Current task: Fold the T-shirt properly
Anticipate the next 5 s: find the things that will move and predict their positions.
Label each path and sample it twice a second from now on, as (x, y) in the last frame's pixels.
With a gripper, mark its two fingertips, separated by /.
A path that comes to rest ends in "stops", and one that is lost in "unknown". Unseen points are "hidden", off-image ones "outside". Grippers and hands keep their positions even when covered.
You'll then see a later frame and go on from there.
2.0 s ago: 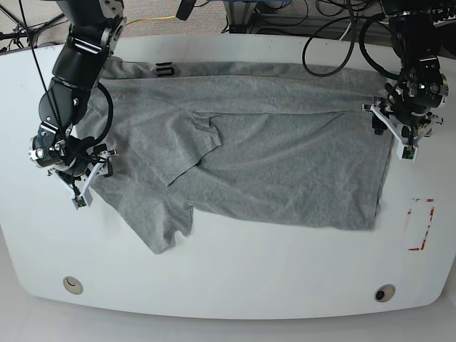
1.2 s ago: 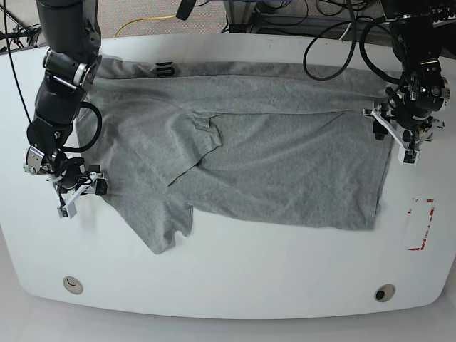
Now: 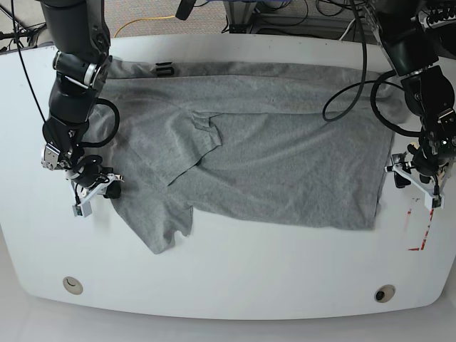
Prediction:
grey T-shirt: (234, 143) (234, 143) (234, 143) (234, 143) (234, 143) (233, 143) (232, 143) (229, 140) (228, 127) (237, 118) (237, 105)
robot's left gripper: (420, 188)/(398, 191) (414, 198)/(389, 205) (404, 199)/(376, 210) (385, 212)/(357, 221) (376, 213)/(364, 217) (368, 215)/(367, 216) (372, 226)/(371, 226) (370, 212)/(369, 212) (375, 197)/(373, 197) (395, 187)/(394, 187) (407, 161)/(405, 161)
robot's right gripper: (118, 198)/(112, 198) (121, 197)/(121, 197) (122, 197)/(121, 197) (122, 197)/(121, 197) (122, 197)/(121, 197) (122, 197)/(121, 197) (112, 208)/(111, 208) (88, 202)/(87, 202) (73, 178)/(72, 178) (72, 154)/(71, 154) (80, 129)/(79, 129)

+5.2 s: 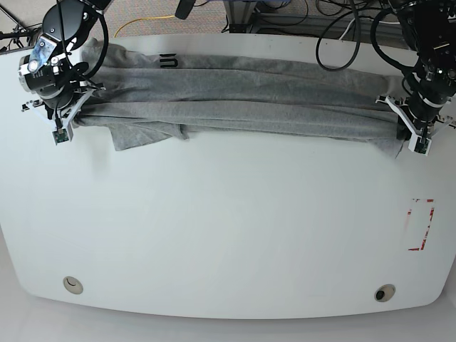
grey T-shirt: (236, 100) (236, 97) (236, 95) (236, 95) (236, 95) (236, 95) (235, 95) (235, 93) (231, 92) stops
robot's left gripper: (404, 146)/(403, 145) (403, 121)/(401, 120) (417, 126)/(392, 119) (415, 139)/(388, 132) (413, 132)/(386, 125) (413, 132)/(387, 125) (411, 132)/(385, 125) (406, 127)/(380, 119) (406, 127)/(380, 119) (401, 130)/(375, 123) (394, 127)/(368, 120)
robot's right gripper: (73, 120)/(72, 120) (84, 91)/(79, 92) (89, 94)/(56, 96) (124, 132)/(91, 138) (133, 136)/(104, 141) (133, 139)/(120, 141) (121, 150)/(120, 151) (95, 113)/(94, 113) (100, 91)/(85, 93) (114, 104)/(90, 109) (129, 91)/(123, 92)

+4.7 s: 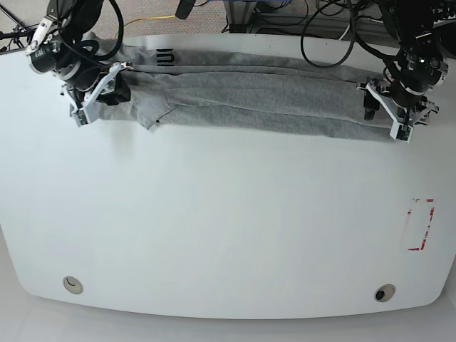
grey T-shirt: (230, 92) (232, 93) (229, 114) (228, 118) (228, 118) (227, 118) (217, 118) (204, 119) (190, 120) (184, 120) (182, 119)
robot's left gripper: (395, 132)/(369, 125) (390, 112)/(366, 107) (387, 134)/(363, 130) (406, 142)/(379, 139) (408, 132)/(386, 135) (387, 139)/(366, 139) (373, 133)/(371, 133) (316, 143)/(313, 140) (263, 145)/(260, 143) (246, 141)/(239, 132) (208, 153)/(190, 129)
robot's right gripper: (125, 103)/(113, 106) (140, 92)/(135, 94) (131, 119)/(127, 120) stops

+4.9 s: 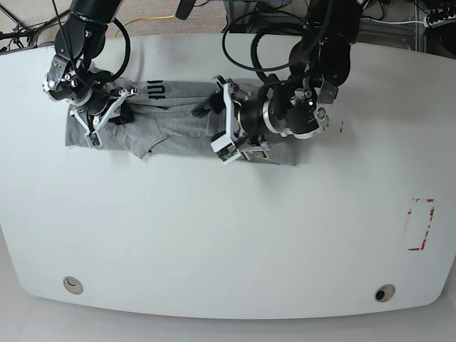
grey T-shirt: (182, 119) (182, 118) (181, 117) (181, 116) (180, 117) (179, 117) (179, 123) (178, 139) (190, 150) (192, 156) (191, 157)
robot's left gripper: (216, 147)/(199, 125) (266, 176)/(244, 158) (287, 153)/(266, 134) (287, 139)/(267, 124) (289, 141)/(270, 126) (289, 141)/(269, 126) (289, 141)/(269, 126) (280, 159)/(260, 146) (254, 163)/(234, 151) (246, 163)/(226, 153) (245, 163)/(225, 153)
robot's right gripper: (128, 119)/(123, 120) (127, 120)/(122, 121) (127, 125)/(100, 130) (69, 133)/(38, 126) (57, 119)/(41, 103) (96, 117)/(76, 107) (102, 117)/(100, 116) (97, 145)/(94, 146) (158, 164)/(155, 166) (206, 172)/(201, 175) (214, 176)/(180, 193)

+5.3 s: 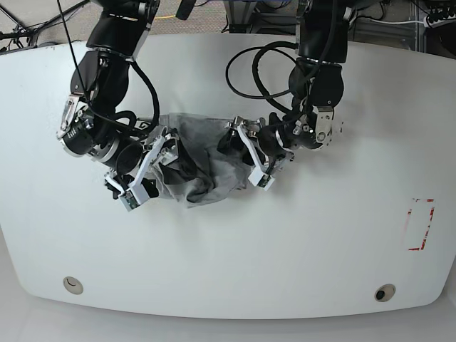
robot's left gripper: (244, 163)/(224, 154) (283, 187)/(263, 180) (350, 189)/(329, 186) (357, 184)/(336, 181) (355, 175)/(335, 172) (355, 175)/(335, 171) (354, 167)/(333, 163) (354, 164)/(333, 161) (353, 161)/(333, 158) (353, 161)/(333, 157) (353, 157)/(333, 154)
robot's right gripper: (196, 178)/(162, 197) (187, 159)/(155, 177) (237, 125)/(208, 149) (247, 134)/(216, 160) (215, 130)/(184, 156) (221, 114)/(191, 138) (227, 119)/(204, 136) (233, 131)/(213, 144) (225, 125)/(203, 138) (227, 127)/(206, 135) (217, 141)/(214, 142)

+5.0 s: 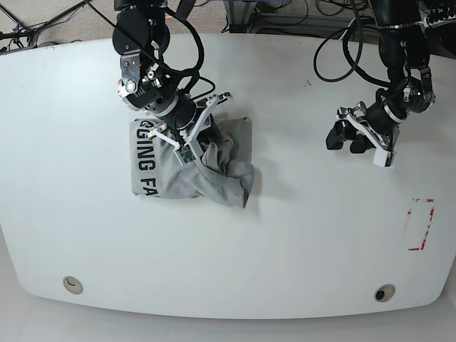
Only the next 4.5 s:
grey T-shirt: (193, 160) (204, 156) (215, 152) (226, 148) (224, 148) (224, 149) (228, 150) (231, 152) (233, 154) (232, 156)
robot's left gripper: (353, 157)/(333, 154) (356, 158)/(335, 154) (357, 155)/(336, 152) (305, 170)/(284, 156) (248, 156)/(228, 137) (257, 158)/(239, 141) (268, 182)/(251, 165) (269, 208)/(251, 188) (257, 208)/(223, 186) (247, 176)/(213, 158)
robot's right gripper: (217, 141)/(214, 142) (253, 143)/(250, 145) (284, 131)/(260, 148) (203, 158)/(188, 165) (164, 171)/(159, 173) (168, 160)/(164, 162) (185, 125)/(181, 127) (205, 110)/(201, 113) (158, 132)/(153, 134) (141, 137)/(136, 138)

